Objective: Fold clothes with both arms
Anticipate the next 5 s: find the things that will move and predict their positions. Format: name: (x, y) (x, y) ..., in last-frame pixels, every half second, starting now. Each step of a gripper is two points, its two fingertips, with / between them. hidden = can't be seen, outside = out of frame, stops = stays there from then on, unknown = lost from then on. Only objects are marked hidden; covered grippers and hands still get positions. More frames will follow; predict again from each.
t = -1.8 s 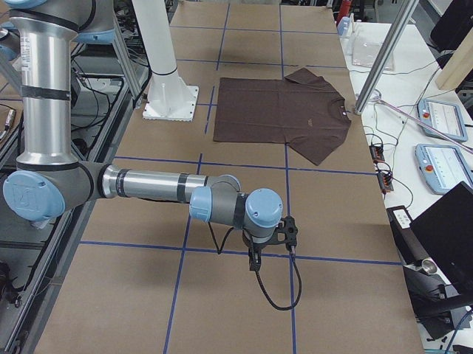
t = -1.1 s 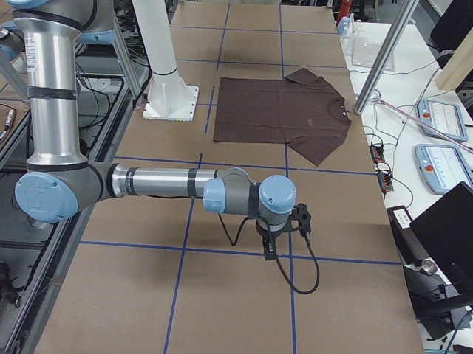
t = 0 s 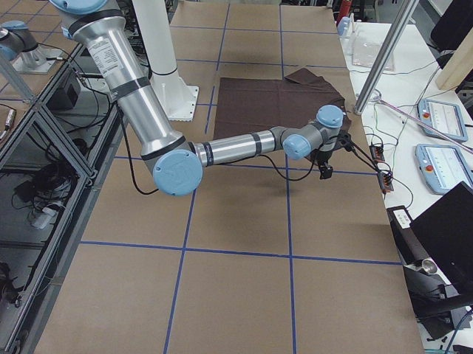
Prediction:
robot's left gripper: outside/(293, 3) outside/(296, 5) outside/(297, 5) outside/(298, 5) outside/(298, 4) outside/(298, 4) outside/(298, 4) outside/(298, 4) outside/(299, 4) (302, 12)/(300, 18) (301, 39)/(303, 46)
robot's right gripper: (313, 159)/(321, 176) (316, 148)/(322, 164) (317, 151)/(323, 166) (315, 154)/(320, 168) (314, 157)/(318, 167) (317, 159)/(317, 160) (321, 139)/(321, 139) (315, 115)/(316, 116) (310, 112)/(312, 116) (304, 100)/(307, 113) (301, 99)/(304, 115)

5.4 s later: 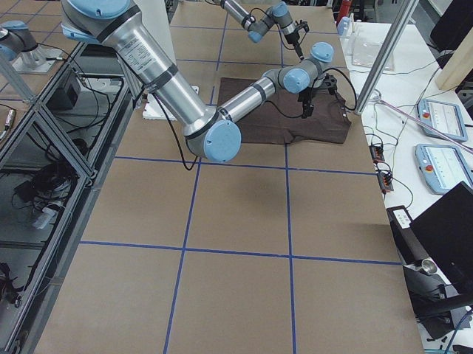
robot's left gripper: (300, 54)/(302, 60) (300, 63)/(302, 70) (301, 64)/(304, 71) (302, 65)/(304, 72) (303, 67)/(305, 72) (304, 70)/(304, 71) (305, 69)/(305, 69) (309, 69)/(309, 69) (310, 84)/(311, 85) (310, 89)/(310, 90) (311, 91)/(311, 91)
robot's right gripper: (299, 102)/(303, 117) (298, 106)/(302, 121) (298, 106)/(302, 121) (298, 106)/(302, 121) (298, 106)/(302, 122) (298, 107)/(302, 123) (298, 108)/(302, 123) (298, 107)/(302, 123) (295, 110)/(299, 126) stops

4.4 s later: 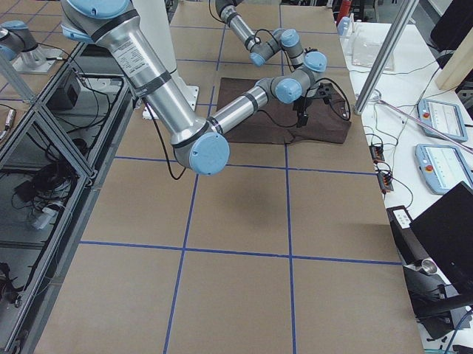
robot's left gripper: (310, 89)/(310, 89) (311, 91)/(311, 91) (308, 89)/(311, 93) (292, 78)/(294, 85) (276, 59)/(276, 65) (269, 48)/(268, 55) stops
robot's right gripper: (295, 111)/(298, 126) (295, 111)/(298, 127) (294, 111)/(298, 127) (279, 116)/(282, 132) (253, 121)/(252, 136) (230, 126)/(226, 140) (221, 130)/(217, 144) (219, 133)/(215, 145) (217, 136)/(215, 142) (215, 136)/(215, 137) (215, 134)/(215, 134)

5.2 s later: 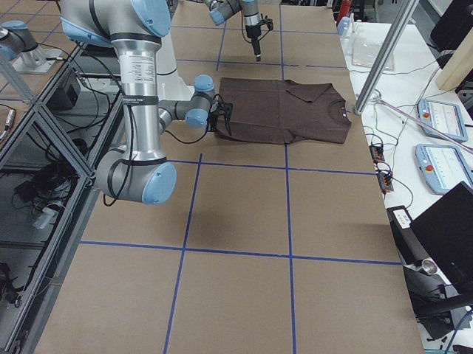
dark brown t-shirt: (282, 112) (282, 112) (282, 111) (281, 111) (281, 111) (281, 111) (280, 110) (269, 108) (259, 107) (259, 106) (269, 107)
robot's left gripper: (258, 55)/(259, 61) (230, 70)/(234, 76) (221, 73)/(226, 81) (220, 75)/(224, 82) (221, 77)/(224, 82) (222, 80)/(223, 81) (222, 78)/(222, 78) (214, 67)/(214, 68) (203, 58)/(203, 59) (210, 55)/(210, 55) (241, 54)/(241, 54)
robot's right gripper: (215, 131)/(215, 131) (216, 126)/(216, 127) (216, 125)/(216, 125) (217, 124)/(217, 125) (217, 125)/(217, 125) (218, 125)/(218, 125) (218, 125)/(218, 125) (209, 120)/(208, 121) (195, 113)/(195, 113) (212, 108)/(212, 108) (247, 110)/(247, 110)

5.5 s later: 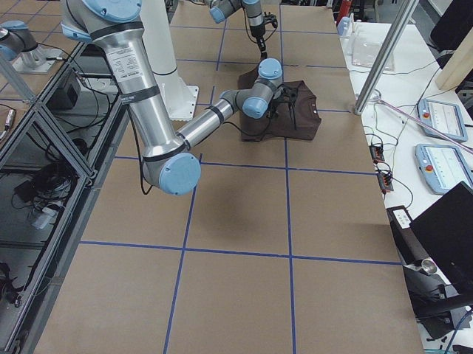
dark brown t-shirt: (278, 107) (281, 108) (285, 108) (285, 109) (285, 109) (285, 110) (285, 110) (285, 110) (285, 110) (278, 113) (268, 116)
robot's left gripper: (268, 58)/(268, 58) (288, 67)/(288, 67) (297, 72)/(297, 72) (299, 73)/(299, 73) (299, 72)/(301, 74) (298, 68)/(303, 74) (298, 66)/(304, 72) (297, 63)/(302, 69) stops
robot's right gripper: (280, 117)/(280, 117) (301, 122)/(301, 123) (309, 126)/(309, 127) (311, 126)/(311, 126) (311, 125)/(311, 126) (309, 122)/(307, 134) (288, 121)/(285, 136) (263, 128)/(260, 143) (260, 132)/(258, 142) (261, 135)/(260, 138) (250, 135)/(250, 135)

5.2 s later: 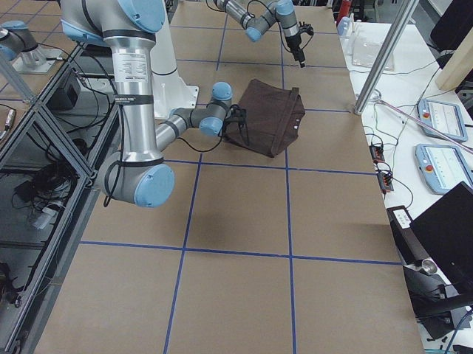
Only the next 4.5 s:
dark brown t-shirt: (264, 118) (242, 124) (221, 129) (221, 129) (221, 129) (221, 129) (223, 128) (225, 126) (234, 122) (254, 114)
robot's left gripper: (296, 61)/(302, 67) (295, 60)/(301, 66) (287, 61)/(292, 66) (252, 72)/(257, 78) (228, 84)/(234, 90) (228, 87)/(233, 93) (229, 91)/(232, 93) (235, 90)/(235, 90) (255, 82)/(255, 82) (286, 83)/(286, 83)
robot's right gripper: (227, 134)/(227, 135) (179, 129)/(178, 130) (176, 126)/(172, 135) (208, 105)/(202, 121) (225, 95)/(219, 111) stops

